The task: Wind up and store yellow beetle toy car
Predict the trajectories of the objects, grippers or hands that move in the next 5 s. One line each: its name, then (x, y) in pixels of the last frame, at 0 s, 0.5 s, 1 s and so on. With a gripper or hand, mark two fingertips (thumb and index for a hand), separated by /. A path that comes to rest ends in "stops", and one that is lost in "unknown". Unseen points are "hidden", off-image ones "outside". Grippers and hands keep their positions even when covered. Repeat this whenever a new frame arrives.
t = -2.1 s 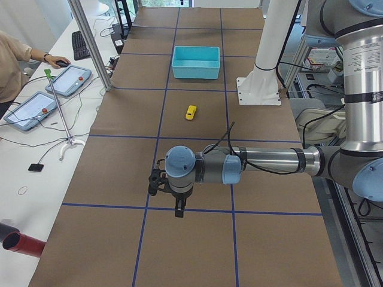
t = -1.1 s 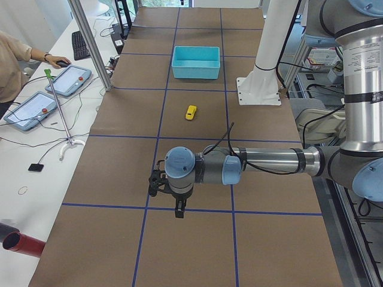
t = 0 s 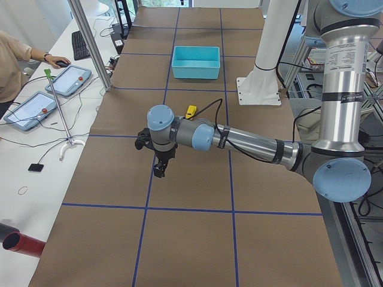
robot's left gripper: (163, 176)/(172, 158) (158, 144)/(171, 133) (164, 118)/(178, 113) (180, 106)/(194, 106) (184, 103)/(198, 105) (183, 105)/(197, 107) (186, 108)/(200, 110) (186, 109)/(199, 111) (186, 108)/(199, 110) (187, 109)/(197, 111) (188, 107)/(195, 109)

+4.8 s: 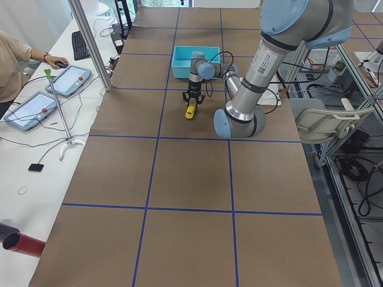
yellow beetle toy car: (190, 111) (185, 110) (180, 113) (175, 118) (170, 123) (169, 126) (169, 127) (169, 129) (170, 130) stops
robot's left gripper: (188, 108)/(196, 110) (183, 106)/(191, 107) (171, 113)/(179, 113) (167, 116)/(175, 117) (167, 119)/(175, 119) (166, 122)/(174, 122) (165, 124)/(174, 125) (166, 124)/(174, 125) (167, 124)/(175, 125) (168, 127)/(176, 127) (169, 127)/(177, 128)

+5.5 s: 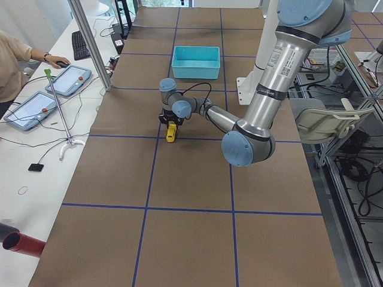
yellow beetle toy car: (171, 133) (172, 136) (172, 139) (172, 141) (172, 144) (172, 146) (173, 147) (173, 148) (173, 149) (178, 128) (185, 100)
person's left hand: (60, 68)/(69, 65) (60, 68)/(69, 65) (65, 59)/(73, 56) (71, 50)/(78, 47) (77, 41)/(83, 38) (74, 42)/(80, 38) (70, 44)/(77, 39) (66, 51)/(73, 46) (60, 65)/(69, 61) (58, 68)/(67, 65) (58, 69)/(67, 65)
robot's left gripper: (169, 128)/(177, 129) (170, 132)/(177, 132) (169, 134)/(177, 135) (169, 137)/(177, 138) (169, 139)/(177, 140) (170, 141)/(178, 142) (170, 143)/(179, 144) (171, 144)/(179, 145) (171, 144)/(179, 145) (167, 143)/(181, 145) (166, 143)/(181, 145)

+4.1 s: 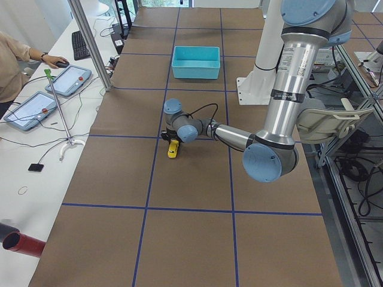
yellow beetle toy car: (173, 149) (180, 121) (187, 95) (189, 88) (190, 84) stops
person's left hand: (59, 68)/(68, 65) (58, 68)/(67, 65) (58, 69)/(67, 65) (58, 69)/(67, 65) (55, 67)/(63, 63) (46, 63)/(53, 60) (39, 60)/(45, 57) outside outside outside outside
robot's left gripper: (170, 144)/(179, 145) (167, 143)/(182, 145) (165, 143)/(180, 145) (157, 150)/(173, 148) (150, 162)/(164, 151) (147, 175)/(159, 160) (153, 193)/(162, 175) (159, 213)/(164, 191) (164, 218)/(166, 195) (166, 219)/(168, 197) (166, 220)/(168, 197)

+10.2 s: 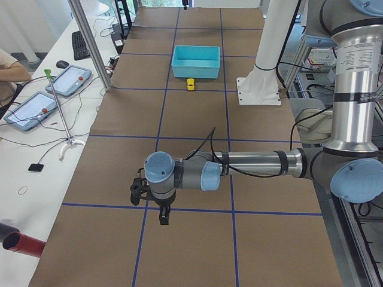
robot's right gripper: (187, 13)/(188, 9) (176, 12)/(177, 7) (169, 20)/(169, 16) (176, 40)/(169, 35) (190, 60)/(178, 56) (191, 74)/(178, 71) (196, 80)/(184, 78) (198, 82)/(185, 81) (196, 84)/(184, 83) (196, 85)/(184, 84) (193, 86)/(187, 85)

